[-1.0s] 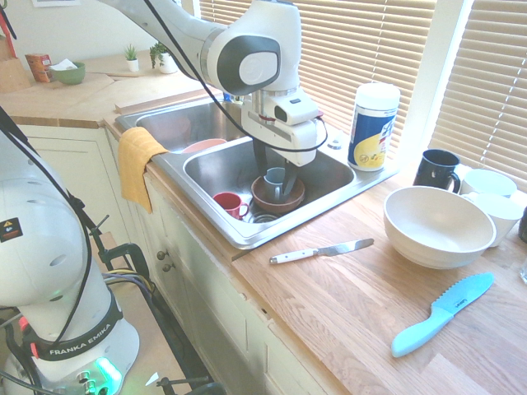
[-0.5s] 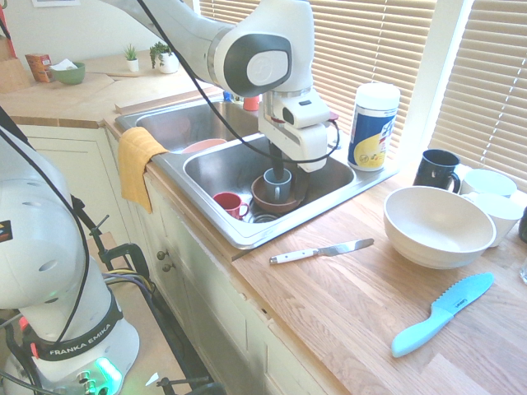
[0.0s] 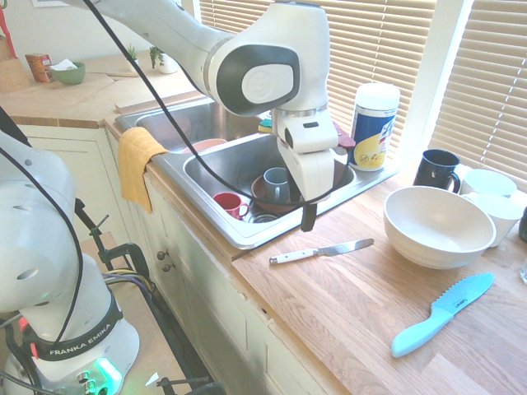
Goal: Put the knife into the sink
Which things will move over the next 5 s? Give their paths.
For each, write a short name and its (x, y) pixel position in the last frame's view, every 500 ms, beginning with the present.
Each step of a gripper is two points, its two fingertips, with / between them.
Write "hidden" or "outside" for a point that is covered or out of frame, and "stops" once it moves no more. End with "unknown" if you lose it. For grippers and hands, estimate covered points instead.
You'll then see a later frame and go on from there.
white-handled table knife: (322, 251) (322, 251) (322, 251) (322, 251) (322, 251) (324, 252) (324, 253) (325, 227) (293, 179) (279, 165) (273, 174)
gripper: (310, 226)/(299, 202) (300, 258)/(292, 230) (301, 273)/(292, 244) (303, 276)/(293, 247) (302, 273)/(294, 249) (300, 264)/(296, 254) (299, 260)/(298, 256) (300, 236)/(299, 233) (273, 190)/(272, 188) (262, 169)/(261, 168) (261, 182)/(260, 181)

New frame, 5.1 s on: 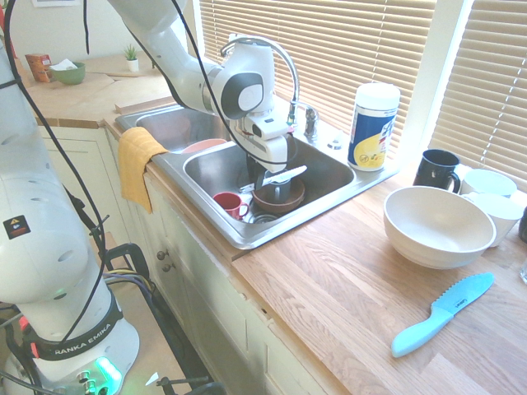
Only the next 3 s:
white-handled table knife: (273, 179) (280, 196) (282, 209) hidden hidden hidden hidden
gripper: (261, 188)/(259, 187) (269, 203)/(268, 202) (274, 214)/(273, 213) (275, 222)/(274, 220) (276, 225)/(273, 221) (279, 230)/(270, 220) (286, 200)/(269, 186)

